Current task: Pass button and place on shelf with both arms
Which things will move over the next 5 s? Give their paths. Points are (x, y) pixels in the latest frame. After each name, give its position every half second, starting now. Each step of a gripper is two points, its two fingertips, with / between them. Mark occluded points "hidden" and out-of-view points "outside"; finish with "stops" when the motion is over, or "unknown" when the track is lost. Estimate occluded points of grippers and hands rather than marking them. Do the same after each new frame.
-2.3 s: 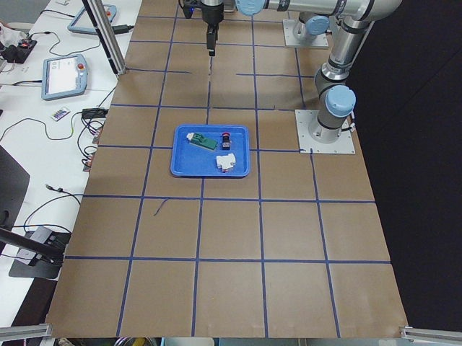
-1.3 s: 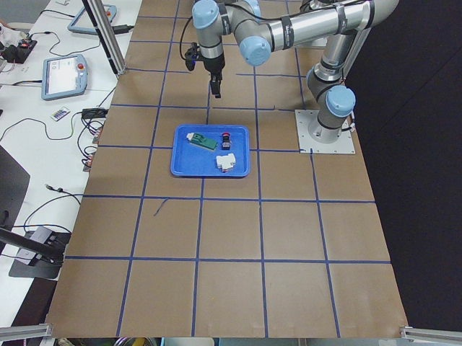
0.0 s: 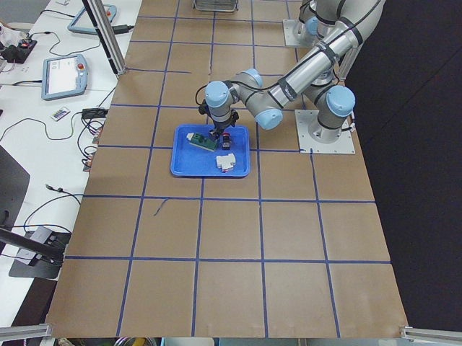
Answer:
red-capped black push button: (226, 141) (226, 141) (226, 141) (226, 141) (226, 141) (226, 141) (226, 141) (226, 141) (226, 140) (225, 138) (221, 103)
right gripper: (214, 140)/(226, 134) (212, 143)/(230, 138) (212, 145)/(233, 141) (213, 145)/(233, 142) (214, 145)/(234, 142) (214, 145)/(235, 143) (216, 145)/(234, 143) (220, 145)/(232, 144) (221, 144)/(230, 143) (221, 142)/(230, 141) (216, 106)/(225, 106)

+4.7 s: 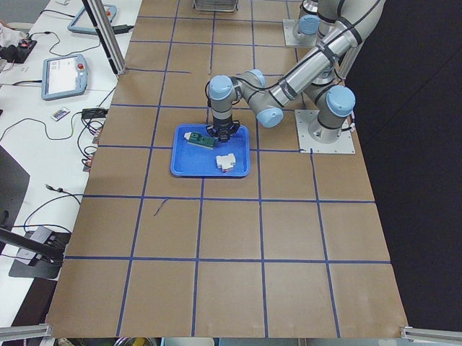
red-capped black push button: (224, 133) (219, 87) (221, 58) (227, 41) (232, 24) (234, 18) (234, 17) (234, 16) (234, 15) (232, 15) (230, 13)
right gripper: (219, 137)/(228, 136) (215, 91)/(224, 90) (216, 61)/(226, 61) (222, 44)/(231, 44) (228, 26)/(237, 26) (230, 21)/(238, 21) (230, 19)/(238, 19) (230, 18)/(238, 18) (229, 17)/(238, 17) (226, 15)/(241, 15) (224, 15)/(243, 16)

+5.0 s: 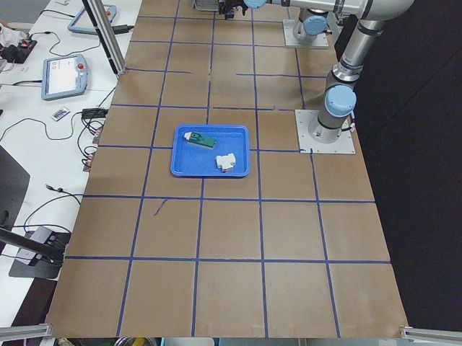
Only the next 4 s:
right gripper: (224, 13)/(243, 14) (223, 37)/(237, 33) (222, 60)/(230, 52) (221, 62)/(224, 54) (219, 63)/(220, 57) (219, 64)/(220, 58) (219, 65)/(219, 59) (219, 63)/(219, 56) (218, 57)/(219, 51)

